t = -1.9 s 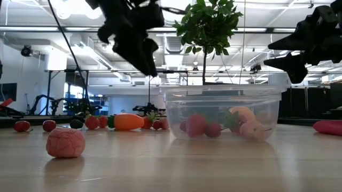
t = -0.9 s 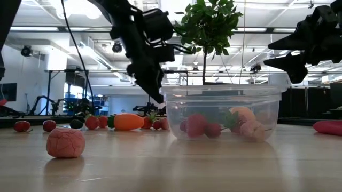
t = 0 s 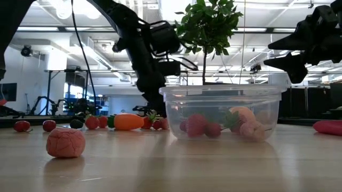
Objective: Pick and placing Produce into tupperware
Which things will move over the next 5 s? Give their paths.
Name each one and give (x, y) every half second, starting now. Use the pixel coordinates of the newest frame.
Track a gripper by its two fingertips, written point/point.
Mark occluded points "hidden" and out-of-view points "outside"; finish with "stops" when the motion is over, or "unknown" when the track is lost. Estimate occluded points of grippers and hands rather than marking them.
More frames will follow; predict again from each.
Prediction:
pale pink toy brussels sprout: (165, 124) (165, 124) (163, 123) (165, 103) (178, 77) (201, 97) (217, 121) stops
pink toy brussels sprout: (66, 143) (66, 143) (66, 143) (66, 143) (66, 143) (66, 143) (66, 143) (66, 143) (66, 143) (66, 143) (88, 126)
red toy cherry: (157, 125) (157, 125) (152, 124) stops
robot's left gripper: (169, 112)/(169, 113) (172, 120)/(172, 122) (167, 123)/(167, 127) (166, 120)/(166, 121) (174, 70)/(172, 68) (203, 79)/(202, 77) (150, 83)/(139, 80) (97, 54)/(67, 42) (88, 93)/(42, 85) (92, 128)/(49, 136) (98, 126)/(90, 129)

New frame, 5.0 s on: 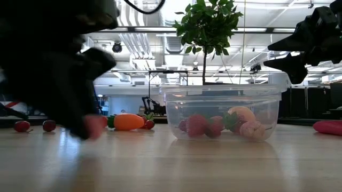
pink toy brussels sprout: (88, 126) (185, 71) (198, 96) (210, 121) (213, 126) stops
robot's left gripper: (98, 126)/(90, 129) (190, 66)/(191, 64) (122, 79)/(117, 75) (28, 88)/(31, 84) outside outside outside outside outside outside (149, 27)/(147, 21)

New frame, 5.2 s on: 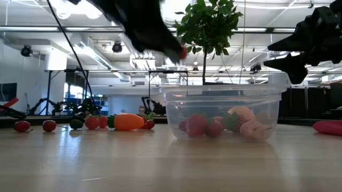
red toy strawberry: (178, 53) (197, 81) (216, 110) (224, 123) (224, 123) (224, 123) (224, 123) (224, 123) (224, 123) (227, 123) (229, 123)
red toy strawberry: hidden hidden hidden hidden hidden hidden (74, 81) (122, 81) (204, 81) (216, 126) (214, 125)
robot's left gripper: (179, 42)/(180, 37) (199, 70)/(203, 66) (60, 74)/(53, 72) outside outside outside outside (184, 27)/(185, 20) (207, 80)/(211, 78) (203, 70)/(209, 66) (83, 71)/(80, 70)

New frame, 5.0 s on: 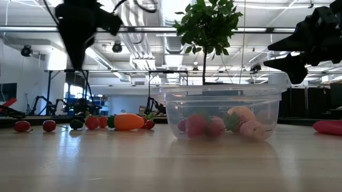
red toy cherry: (22, 126) (22, 126) (22, 126) (22, 126) (23, 126) (25, 127) (26, 127) (37, 121) (78, 91) (122, 69) (176, 79)
robot's left gripper: (83, 71)/(80, 70) (27, 99)/(11, 97) (25, 110)/(12, 114) (17, 122)/outside (14, 131)/outside (20, 129)/(6, 134) (20, 135)/(5, 137) (31, 133)/(21, 135) (40, 125)/(37, 125) (127, 69)/(125, 68) (204, 57)/(203, 56)

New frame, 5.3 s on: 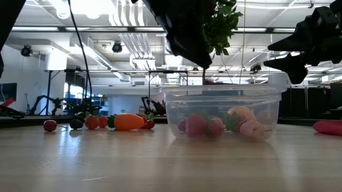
dark red toy cherry: (50, 126) (50, 126) (50, 126) (50, 126) (49, 126) (87, 108) hidden hidden hidden hidden hidden
dark toy blackberry: (76, 124) (76, 124) (76, 124) (76, 124) (76, 124) (84, 124) (86, 124) stops
red toy strawberry: (92, 123) (92, 123) (92, 123) (92, 123) (92, 123) (97, 123) (99, 123) stops
robot's left gripper: (208, 59)/(210, 56) (116, 78)/(111, 76) (45, 103)/(61, 102) (37, 124)/(58, 122) (43, 136)/(61, 137) (65, 125)/(70, 124) (183, 54)/(186, 49) (202, 83)/(209, 74) (109, 85)/(114, 82) (84, 107)/(96, 107) (86, 124)/(96, 126)

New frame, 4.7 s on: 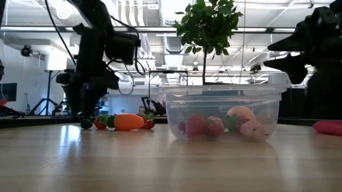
dark toy blackberry: (86, 124) (88, 122) (91, 119) (104, 119) (134, 122) (164, 125) (182, 126) stops
robot's left gripper: (78, 118)/(88, 120) (85, 128)/(92, 131) (94, 128)/(96, 128) (127, 94)/(129, 92) (202, 58)/(204, 51) (179, 77)/(188, 67) (103, 85)/(110, 86) (111, 103)/(100, 107) (115, 110)/(106, 114) (111, 119)/(102, 122) (108, 124)/(99, 128)

